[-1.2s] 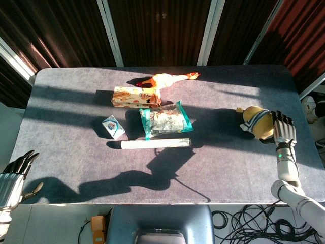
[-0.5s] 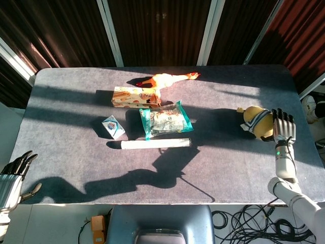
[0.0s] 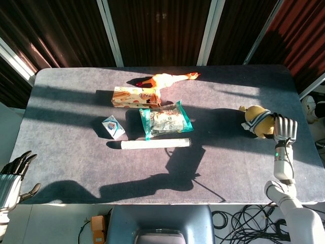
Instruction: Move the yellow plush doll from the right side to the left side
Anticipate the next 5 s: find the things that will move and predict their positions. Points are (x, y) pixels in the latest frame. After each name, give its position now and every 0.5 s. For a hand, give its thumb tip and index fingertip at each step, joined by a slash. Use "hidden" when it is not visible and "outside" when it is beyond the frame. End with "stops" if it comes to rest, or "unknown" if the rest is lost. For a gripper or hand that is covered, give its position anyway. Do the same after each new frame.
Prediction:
yellow plush doll: (259, 121) (230, 122) (182, 152) (162, 165) stops
left robot hand: (40, 184)/(37, 155) (41, 185)/(39, 155) (41, 185)/(38, 155) (40, 184)/(37, 155) (40, 184)/(37, 155) (43, 184)/(41, 154) (57, 182)/(58, 151) (91, 179)/(99, 150) (125, 180)/(138, 153) (139, 180)/(151, 152) (141, 178)/(150, 154)
right robot hand: (264, 134)/(273, 115) (237, 136)/(240, 114) (197, 164)/(190, 139) (177, 172)/(168, 151) (178, 173)/(166, 147) (207, 169)/(197, 139) (242, 169)/(240, 136) (262, 175)/(266, 140) (271, 175)/(278, 139) (276, 173)/(287, 137) (276, 173)/(288, 137)

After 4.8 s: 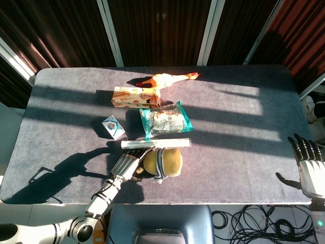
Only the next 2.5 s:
yellow plush doll: (162, 163) (160, 165) (133, 160) (85, 157) (68, 161) (62, 163)
left robot hand: (141, 179)/(152, 149) (142, 175)/(146, 161) (116, 169)/(120, 155) (71, 169)/(73, 154) (53, 178)/(53, 164) (48, 180)/(45, 157)
right robot hand: (276, 173)/(288, 137) (276, 173)/(289, 137) (275, 173)/(287, 137) (272, 174)/(282, 138) (269, 175)/(278, 139) (268, 175)/(276, 140)

